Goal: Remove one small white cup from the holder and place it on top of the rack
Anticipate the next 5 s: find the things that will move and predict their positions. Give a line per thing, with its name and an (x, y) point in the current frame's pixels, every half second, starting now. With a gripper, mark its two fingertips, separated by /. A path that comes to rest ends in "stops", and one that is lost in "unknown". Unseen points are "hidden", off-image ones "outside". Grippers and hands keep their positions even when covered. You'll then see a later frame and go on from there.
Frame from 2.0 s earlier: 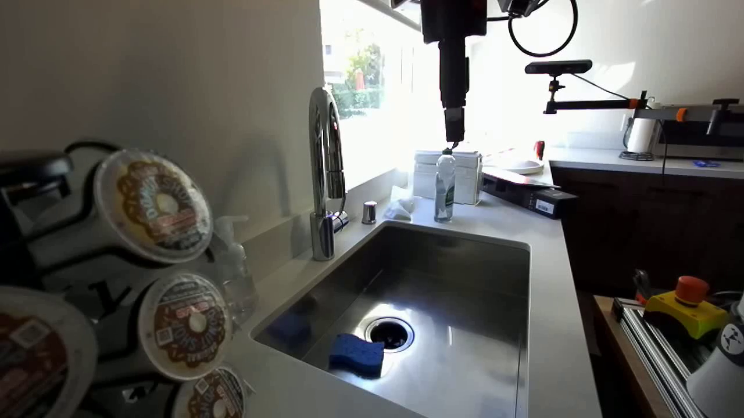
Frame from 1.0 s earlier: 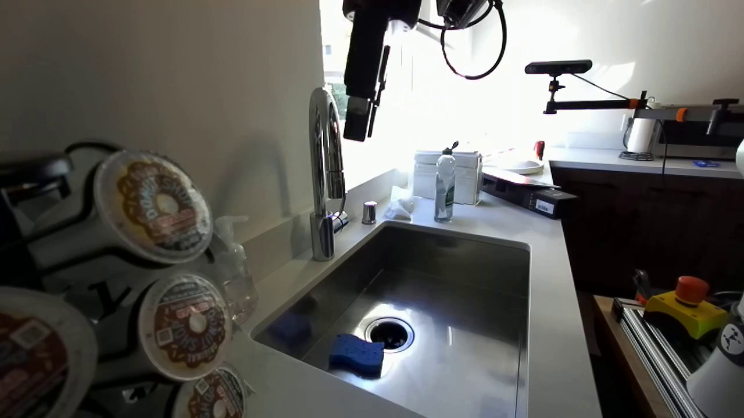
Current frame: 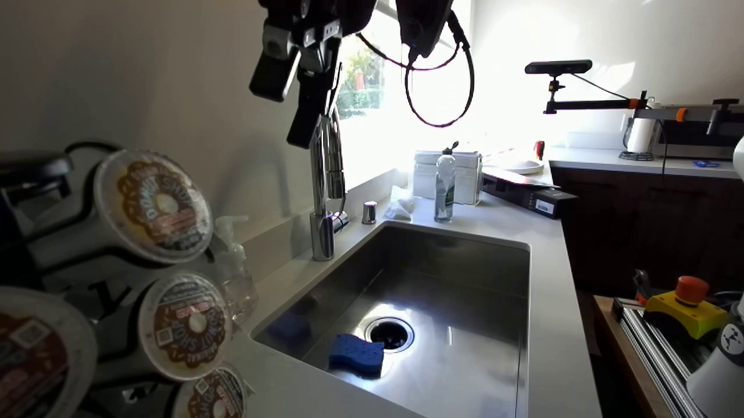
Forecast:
gripper: (295, 146)/(266, 103) (284, 164)/(252, 120) (256, 161)/(203, 110) (234, 179)/(156, 108) (236, 196)/(153, 122) (248, 199)/(170, 126) (271, 219)/(200, 155) (271, 225)/(204, 171) (248, 217)/(175, 149) (237, 228)/(162, 161) (231, 239)/(156, 176)

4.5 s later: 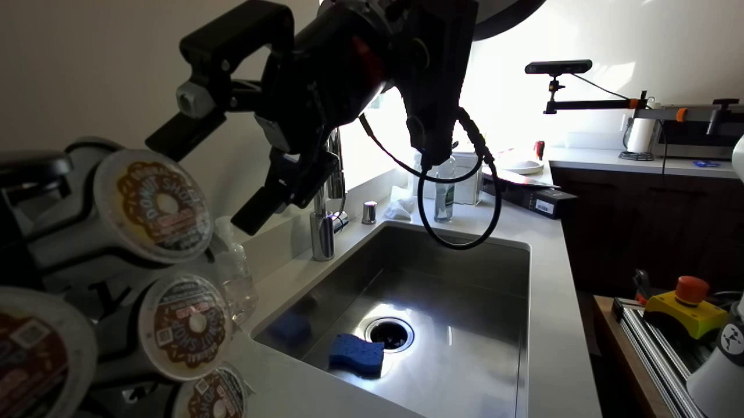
gripper: (236, 229)/(161, 162) (231, 239)/(156, 178) (225, 243)/(154, 187) (219, 243)/(152, 189) (211, 243)/(154, 198) (205, 242)/(153, 202) (204, 241)/(153, 201) (171, 210)/(154, 195) (184, 223)/(150, 195) (168, 199)/(162, 194) (169, 197)/(164, 192)

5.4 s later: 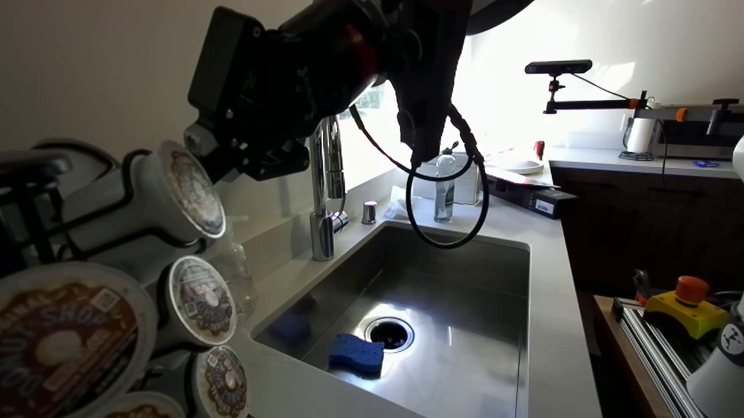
small white coffee pod: hidden hidden hidden (186, 209) (191, 200) (199, 179) (208, 155) (217, 131) (212, 102) (177, 106) (130, 76)
gripper: (172, 197)/(167, 192) (182, 194)/(177, 191) (188, 186)/(183, 182) (182, 177)/(177, 174) (189, 165)/(184, 162) (198, 148)/(193, 146) (207, 113)/(202, 110) (219, 90)/(215, 87) (215, 60)/(211, 58) (169, 57)/(165, 56) (114, 19)/(110, 19)

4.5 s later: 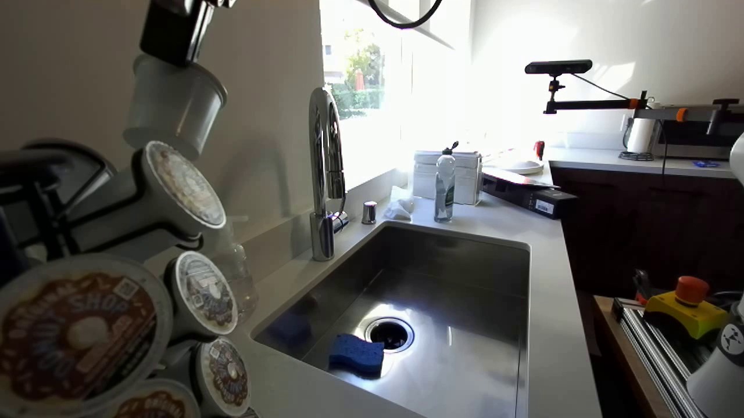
small white coffee pod: (174, 107) (126, 74) (80, 69) (39, 67) (10, 69) (0, 86) hidden (0, 134) (0, 138) (0, 114) (5, 93)
gripper: (165, 58)/(162, 57) (111, 16)/(107, 16) outside outside outside outside outside outside outside outside outside

